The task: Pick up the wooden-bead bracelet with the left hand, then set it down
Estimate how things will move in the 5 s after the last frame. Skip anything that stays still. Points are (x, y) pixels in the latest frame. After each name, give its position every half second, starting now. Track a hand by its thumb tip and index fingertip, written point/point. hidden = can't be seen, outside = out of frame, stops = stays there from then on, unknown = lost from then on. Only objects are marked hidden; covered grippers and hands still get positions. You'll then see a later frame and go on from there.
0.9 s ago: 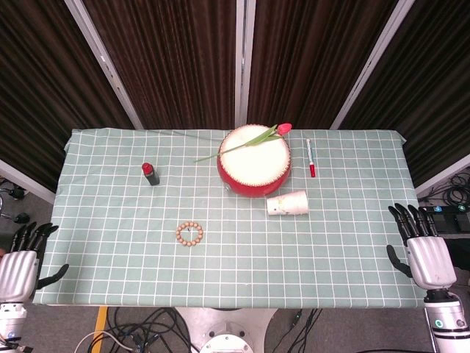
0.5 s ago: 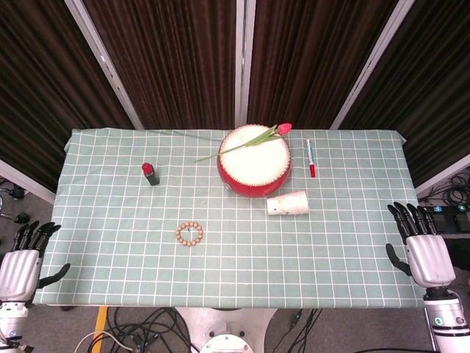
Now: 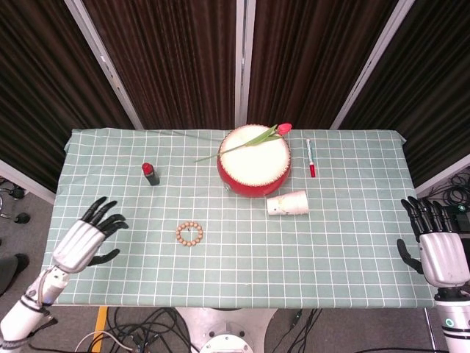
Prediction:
left hand: (118, 251)/(128, 227) (165, 248)/(178, 231) (182, 243)/(193, 232) (187, 240)/(195, 233) (187, 240)/(194, 234) (186, 244)/(193, 235) (191, 241)/(192, 235) (194, 234)/(199, 232) (191, 232)/(200, 233) (185, 229)/(193, 236) (181, 225)/(185, 238)
right hand: (399, 240)/(402, 201) (401, 239)/(405, 200) (402, 240)/(407, 199) (402, 240)/(408, 200) (402, 241)/(408, 200) (402, 241)/(408, 201) (402, 241)/(408, 201) (405, 239)/(412, 198) (409, 235)/(418, 193) (412, 233)/(422, 190) (413, 233)/(423, 191)

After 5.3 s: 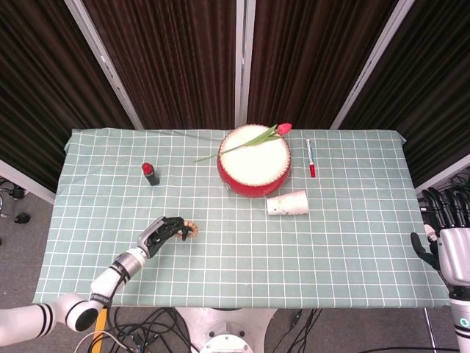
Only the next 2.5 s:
wooden-bead bracelet: (186, 229) (188, 229) (189, 227) (188, 222) (187, 217) (201, 246)
left hand: (181, 224)/(184, 238) (181, 223)/(185, 239) (182, 221)/(189, 238) (184, 221)/(192, 233) (184, 223)/(192, 227) (156, 224)/(156, 201)

